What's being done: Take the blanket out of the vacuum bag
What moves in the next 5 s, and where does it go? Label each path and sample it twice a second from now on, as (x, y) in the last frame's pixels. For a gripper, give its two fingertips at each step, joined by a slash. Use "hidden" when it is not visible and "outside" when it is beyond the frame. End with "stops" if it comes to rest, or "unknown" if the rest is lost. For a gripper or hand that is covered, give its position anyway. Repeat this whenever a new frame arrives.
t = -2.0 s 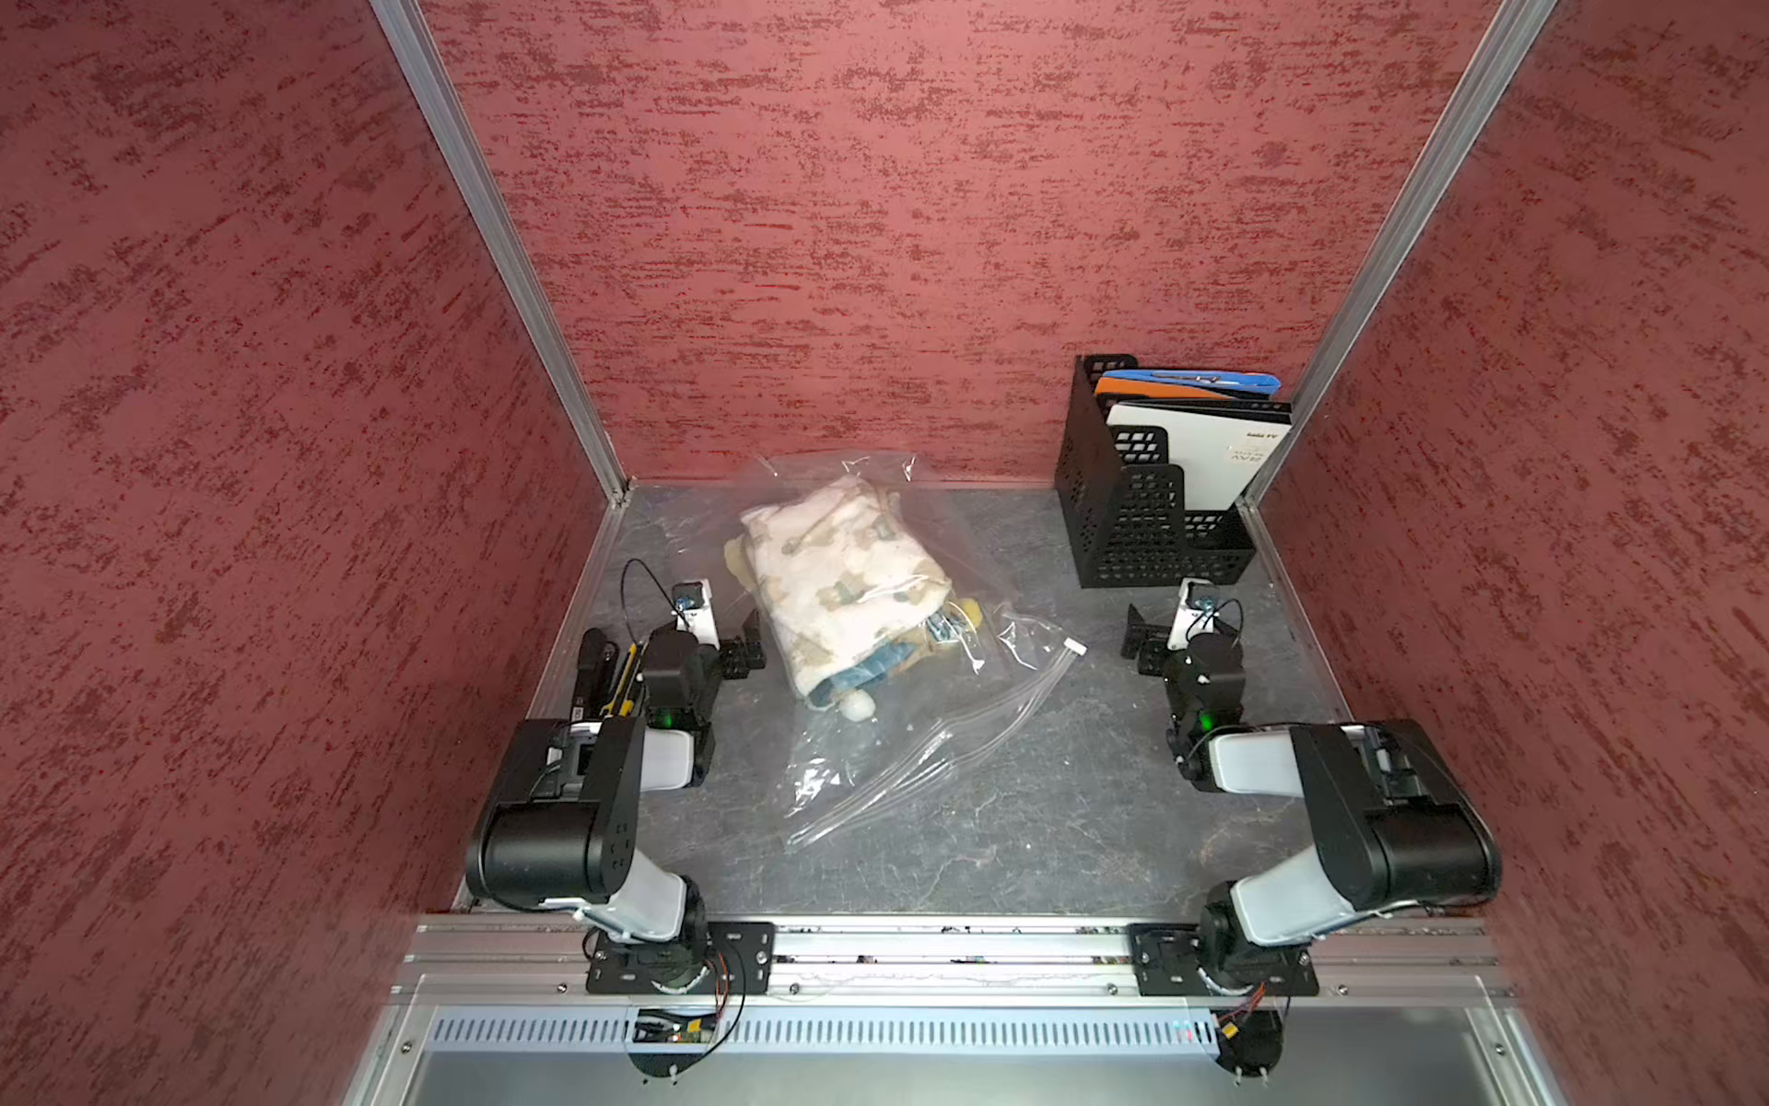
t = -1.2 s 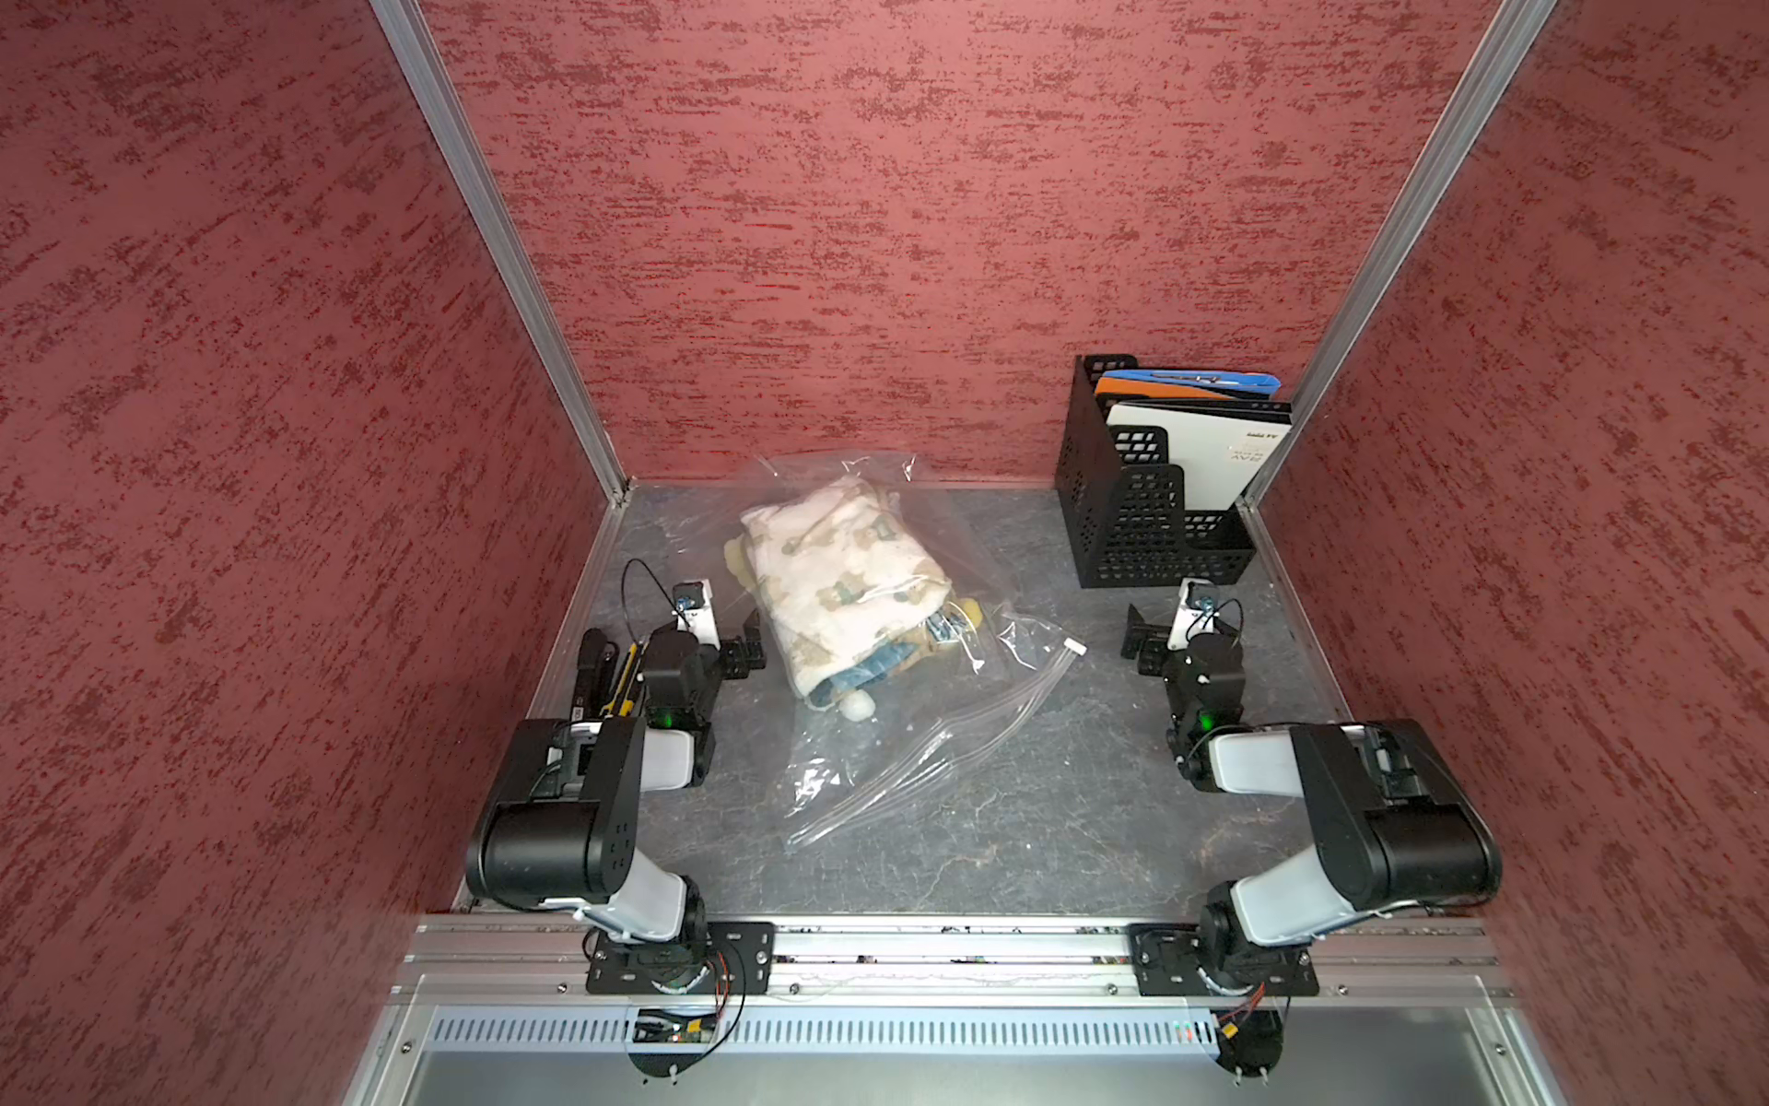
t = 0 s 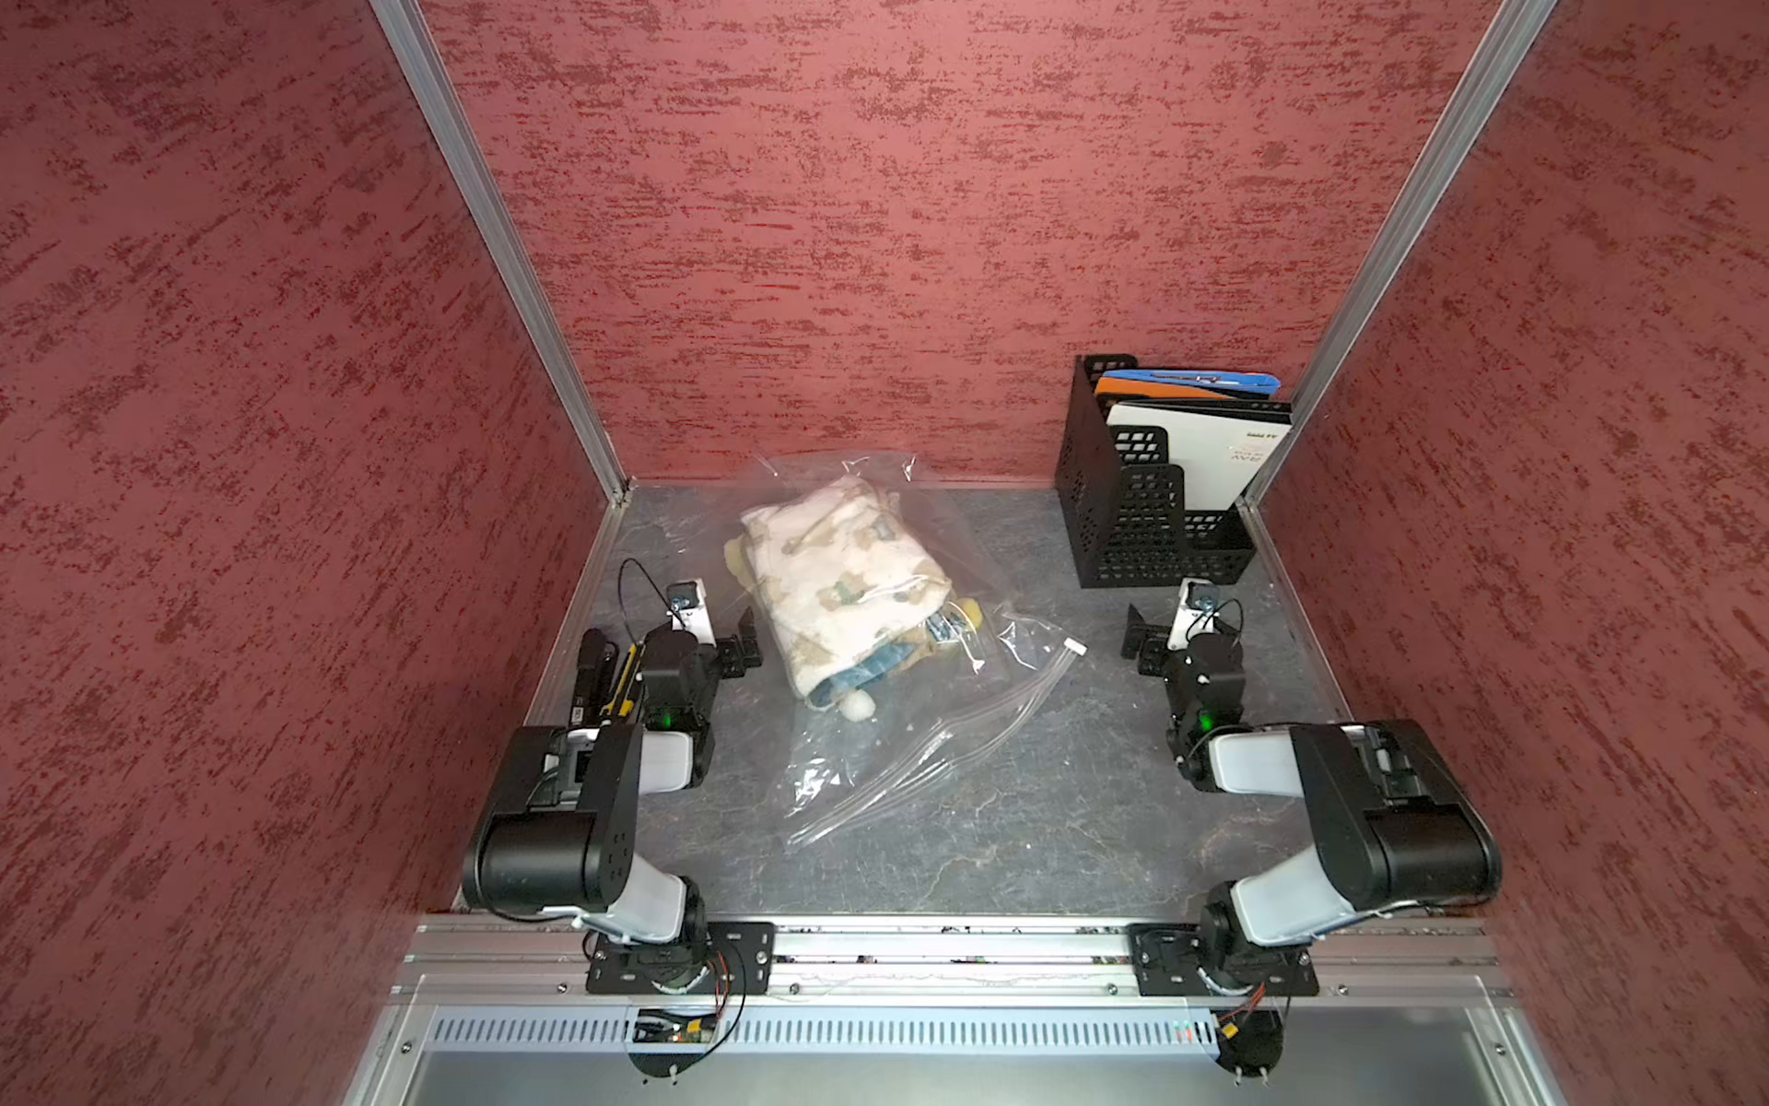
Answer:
robot's left gripper: (684, 616)/(749, 610) (641, 560)/(716, 546) (669, 567)/(733, 544) (744, 613)/(758, 602) (833, 692)/(868, 693) (835, 730)/(884, 739) (856, 755)/(905, 773) (877, 766)/(918, 785) (877, 741)/(917, 758) (911, 721)/(912, 722) (915, 665)/(917, 665)
robot's right gripper: (1137, 608)/(1204, 615) (1140, 612)/(1207, 621) (1207, 552)/(1259, 597) (1123, 643)/(1136, 663) (1041, 682)/(1056, 713) (986, 705)/(1002, 736) (961, 679)/(974, 705) (972, 668)/(978, 678) (971, 667)/(975, 675) (968, 663)/(973, 672) (984, 667)/(987, 672)

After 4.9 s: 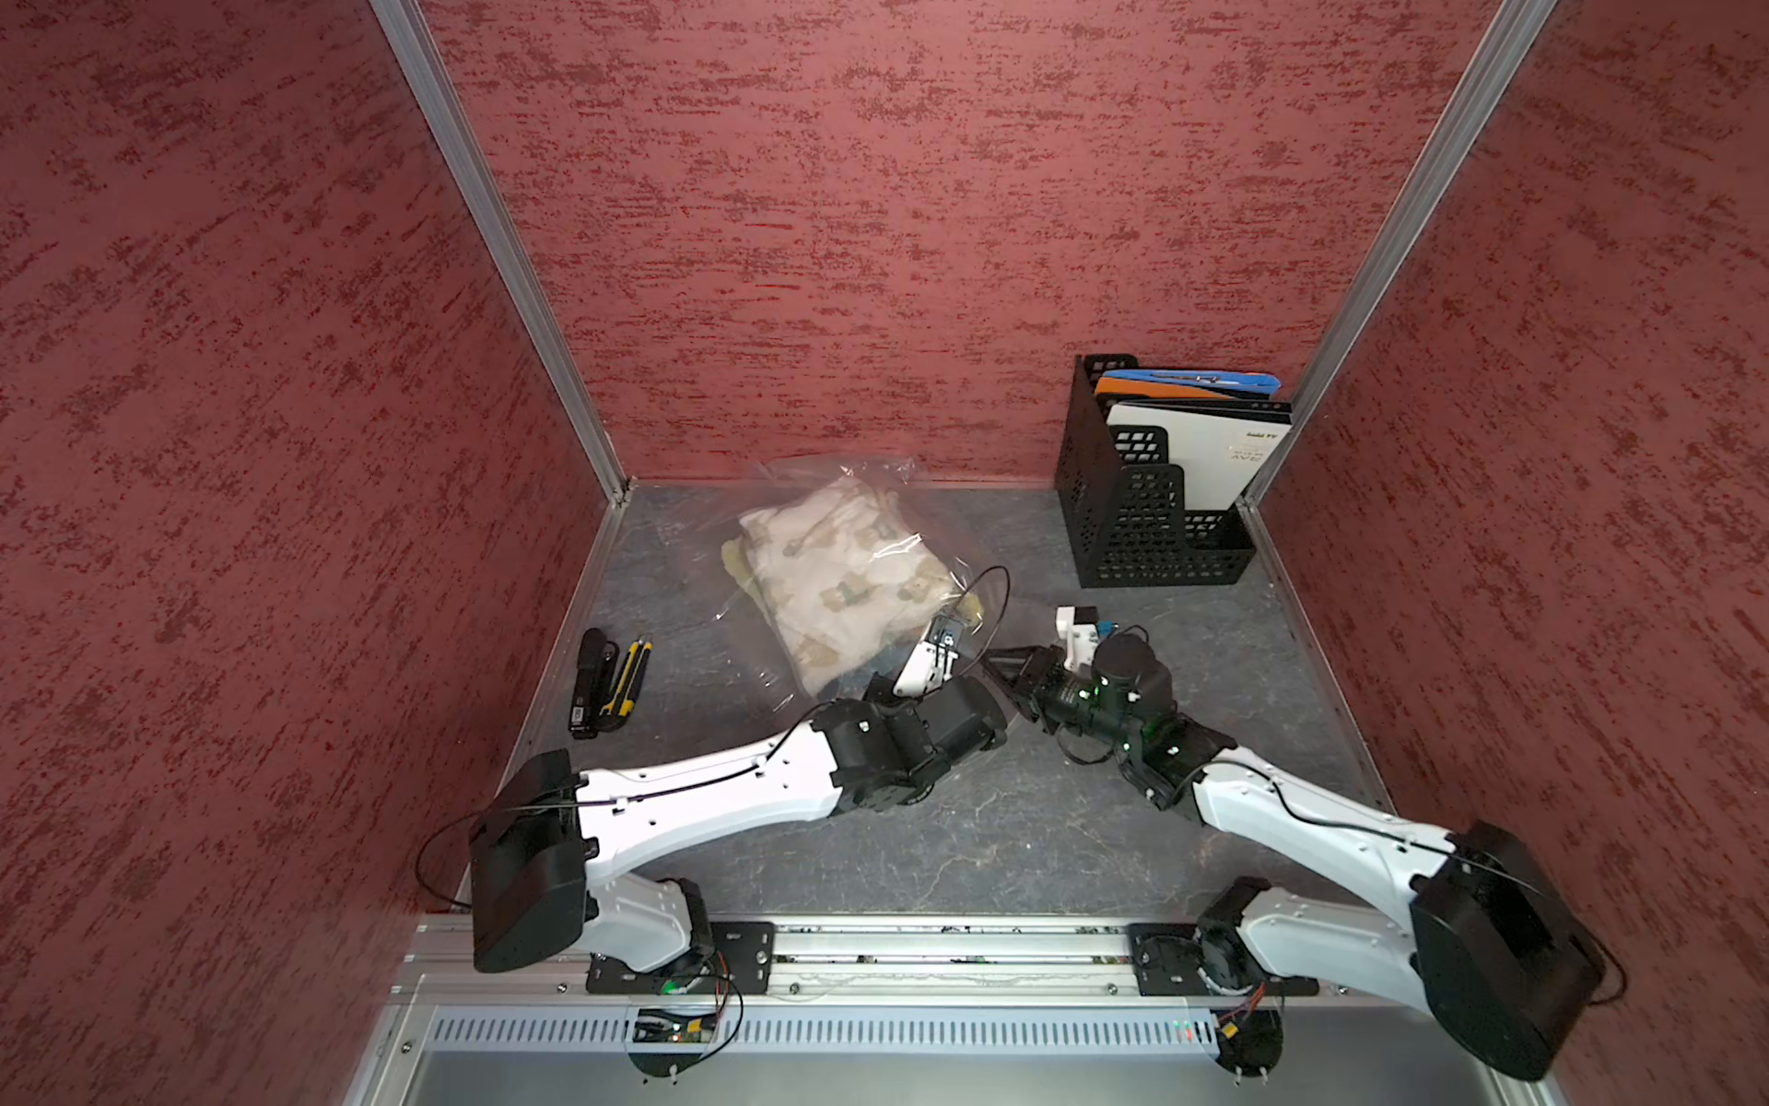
robot's left gripper: (911, 677)/(913, 677) (917, 643)/(918, 643) (909, 640)/(911, 640) (914, 650)/(915, 651) (912, 650)/(913, 650) (915, 653)/(917, 653) (920, 654)/(921, 654) (924, 659)/(925, 659) (924, 660)/(926, 661) (922, 657)/(924, 657) (896, 642)/(897, 642)
robot's right gripper: (980, 658)/(984, 668) (963, 687)/(967, 694) (916, 658)/(922, 669) (896, 652)/(904, 666) (892, 641)/(900, 655) (883, 632)/(894, 647) (884, 625)/(898, 643) (886, 621)/(899, 638) (871, 605)/(887, 624) (869, 607)/(870, 607) (880, 620)/(880, 621)

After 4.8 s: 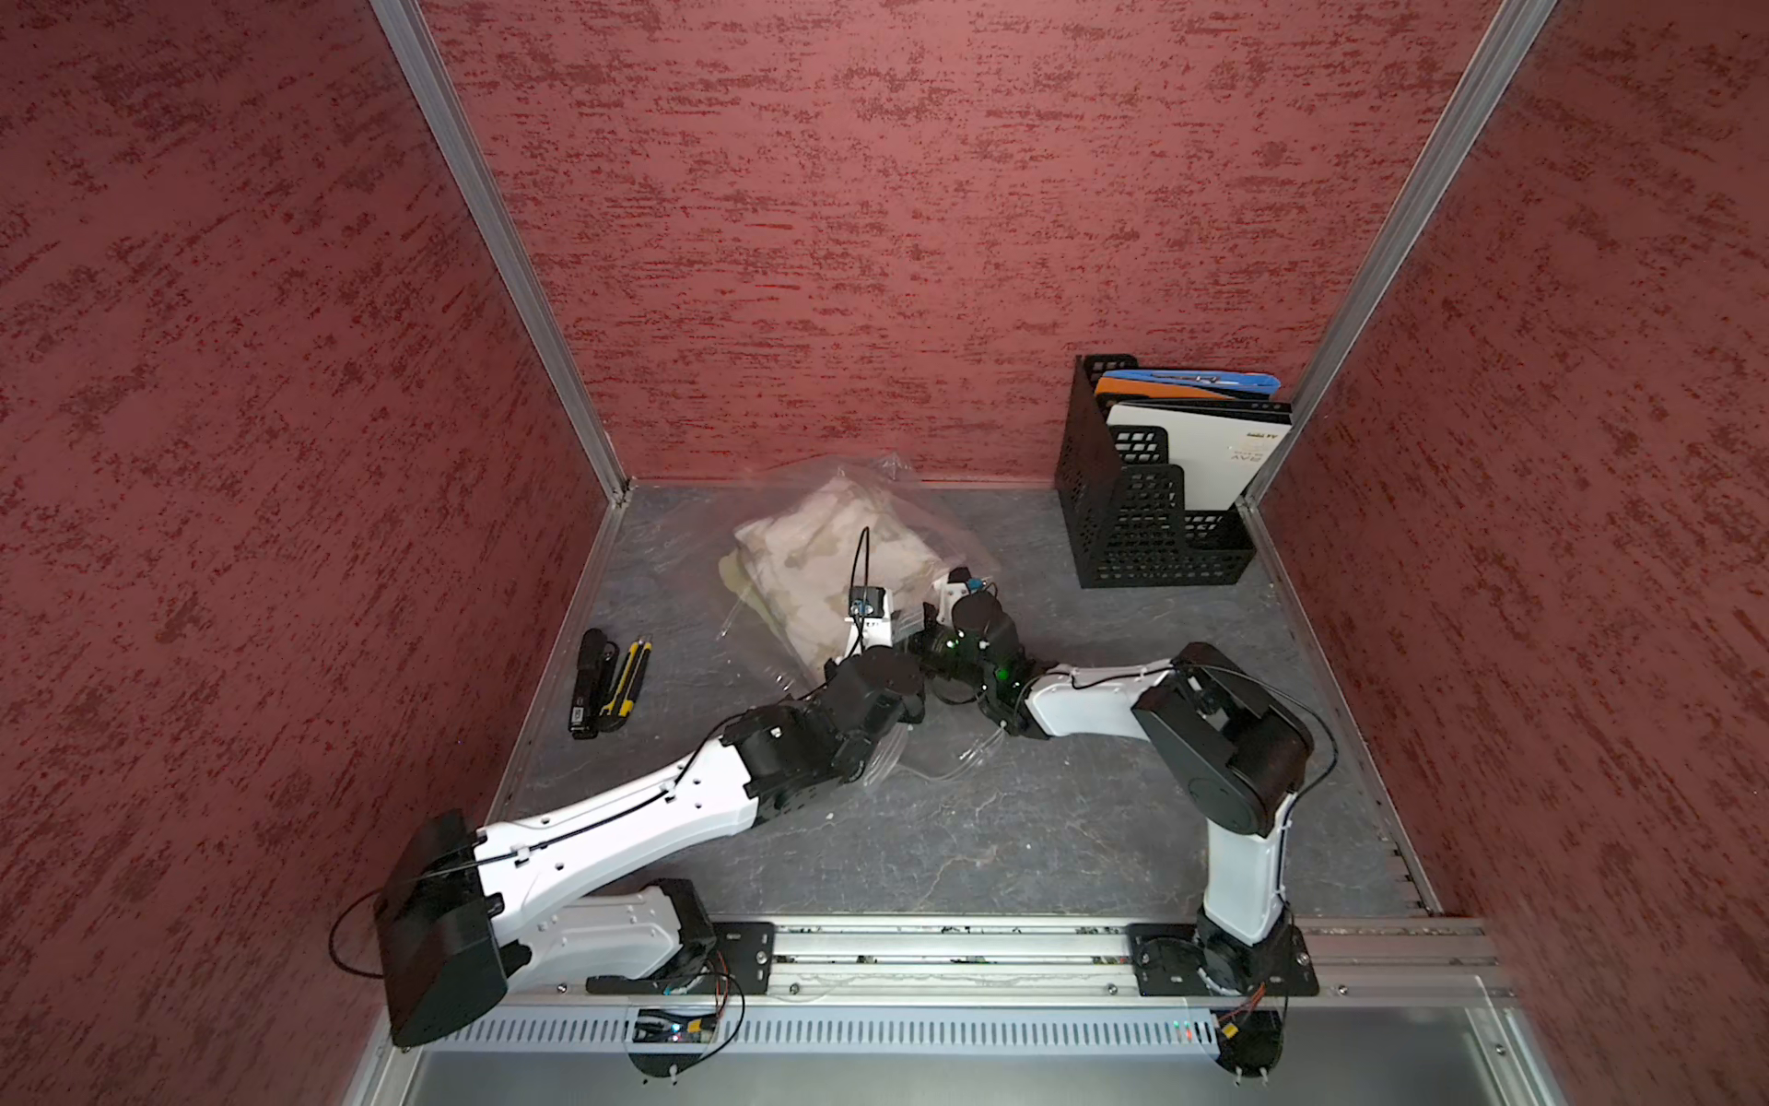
white patterned blanket: (837, 578) (844, 587) (897, 628) (960, 665) (1021, 659) (1082, 654) (1046, 533) (1048, 610) (1061, 708) stops
robot's left gripper: (902, 647)/(903, 647) (889, 637)/(890, 637) (881, 632)/(882, 632) (879, 638)/(880, 638) (869, 663)/(870, 663) (817, 663)/(818, 663) (736, 625)/(738, 624) (742, 632)/(742, 631) (760, 633)/(761, 632) (763, 631)/(764, 631) (785, 638)/(786, 637)
robot's right gripper: (874, 615)/(875, 616) (887, 622)/(887, 623) (916, 637)/(916, 638) (1006, 665)/(1006, 665) (1103, 572)/(1103, 573) (1141, 588)/(1141, 589) (1068, 463)/(1069, 464) (1090, 670)/(1091, 671) (1112, 741)/(1143, 783) (1117, 706)/(1118, 707) (1119, 774)/(1121, 775)

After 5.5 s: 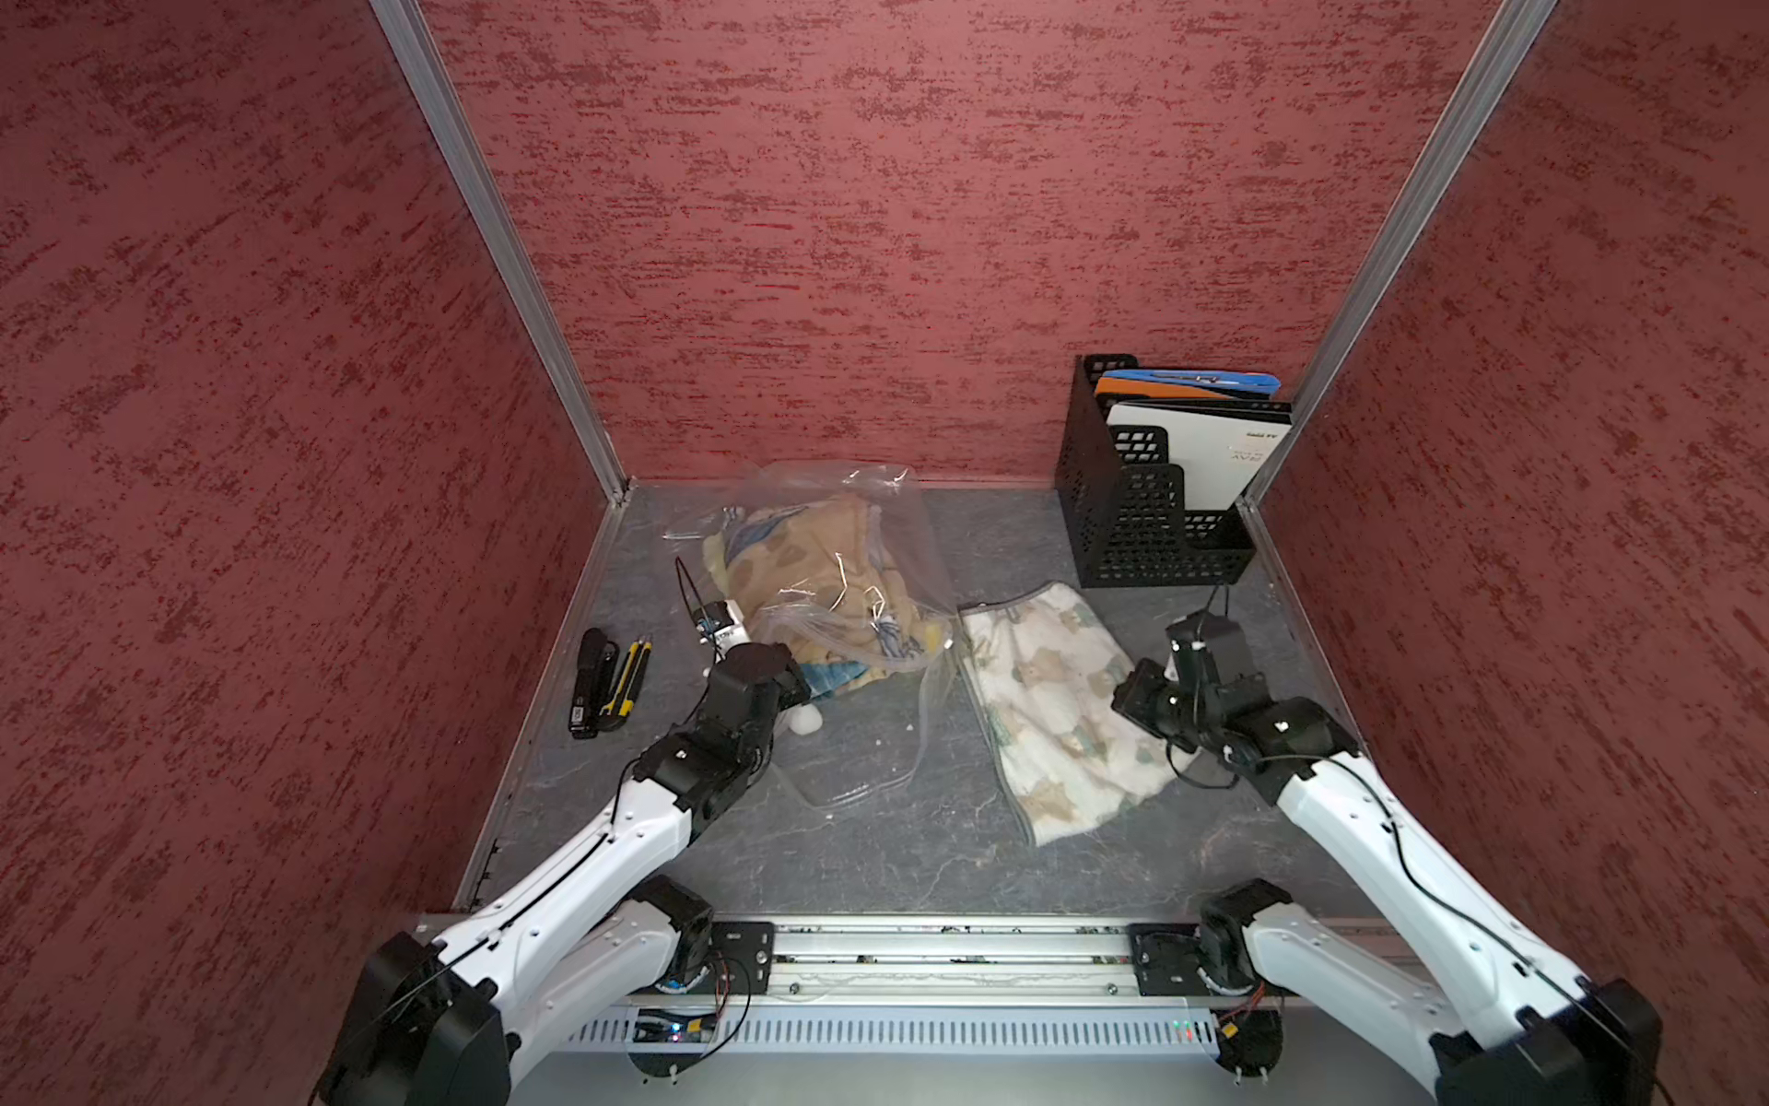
white patterned blanket: (1070, 713) (1073, 712) (1092, 709) (1114, 713) stops
robot's left gripper: (777, 648)/(778, 648) (768, 649)/(769, 649) (772, 650)/(773, 650) (796, 648)/(797, 648) (824, 657)/(825, 656) (826, 661)/(827, 661) (826, 662)/(827, 662) (835, 666)/(836, 666) (852, 667)/(853, 667) (863, 651)/(865, 650) (863, 649)/(864, 649)
robot's right gripper: (1119, 696)/(1120, 696) (1062, 623)/(1064, 623) (1128, 661)/(1129, 662) (1143, 655)/(1147, 659) (1049, 650)/(1064, 665) (1006, 637)/(1020, 651) (962, 684)/(973, 694) (896, 704)/(908, 717) (855, 692)/(873, 714) (868, 717)/(889, 735) (868, 684)/(889, 707)

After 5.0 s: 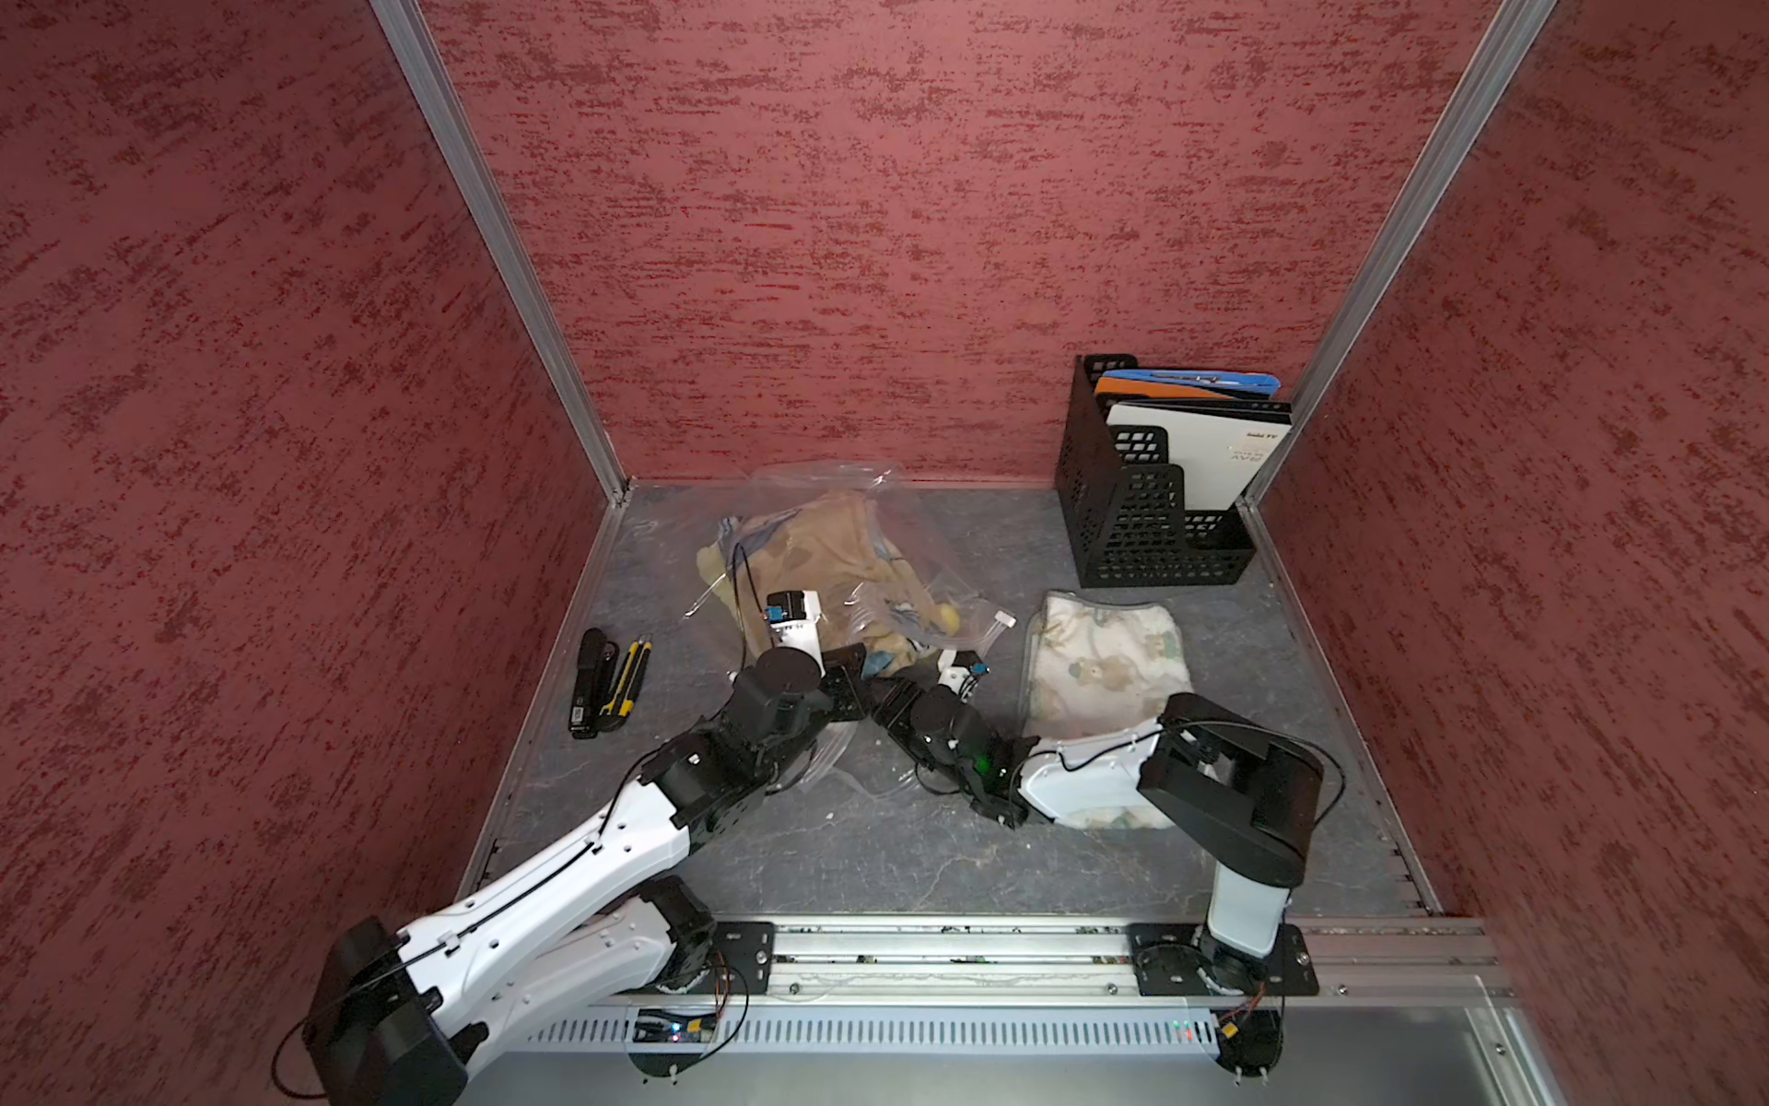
tan and blue floral blanket: (826, 589) (826, 589) (826, 589) (826, 589) (826, 589) (826, 589) (826, 589) (826, 589) (833, 592) (852, 606) (887, 628)
robot's right gripper: (868, 684)/(889, 707) (850, 672)/(870, 696) (858, 642)/(874, 665) (848, 642)/(861, 660) (847, 623)/(862, 644) (848, 633)/(864, 656) (844, 642)/(858, 662) (842, 638)/(843, 639) (841, 623)/(842, 624) (852, 644)/(852, 645) (881, 635)/(882, 636)

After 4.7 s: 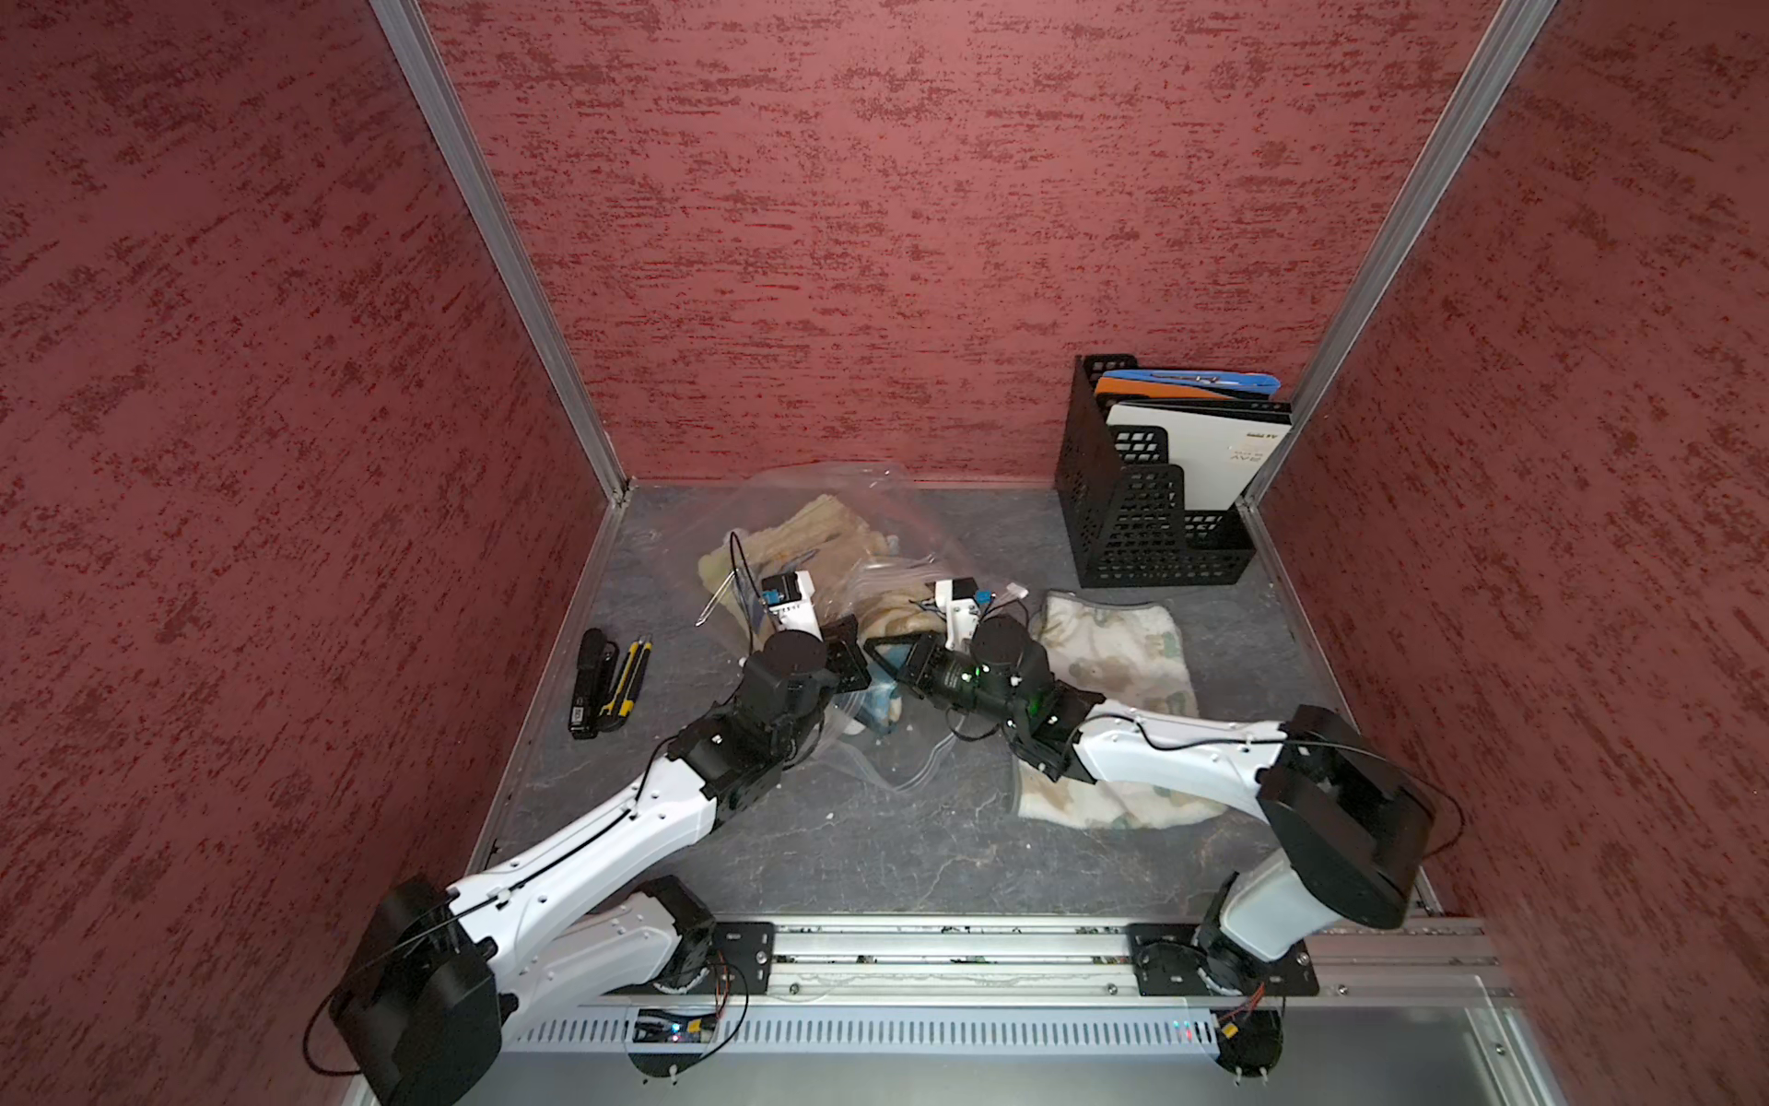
tan and blue floral blanket: (865, 617) (907, 639) (948, 609) (1050, 567) (1139, 592) (1114, 651) (1112, 674) (1111, 690) (1113, 704) stops
robot's left gripper: (853, 620)/(854, 620) (850, 622)/(851, 621) (847, 636)/(848, 636) (828, 666)/(829, 666) (796, 665)/(797, 665) (787, 667)/(789, 666) (793, 667)/(794, 666) (800, 675)/(801, 675) stops
robot's right gripper: (868, 646)/(869, 647) (900, 644)/(901, 644) (946, 578)/(947, 579) (1069, 459)/(1069, 460) (1151, 536)/(1151, 537) (1141, 519)/(1141, 520) (1157, 596)/(1158, 597) (1147, 718)/(1163, 744) (1165, 726)/(1181, 745) (1067, 765)/(1091, 763) (1073, 783)/(1099, 777)

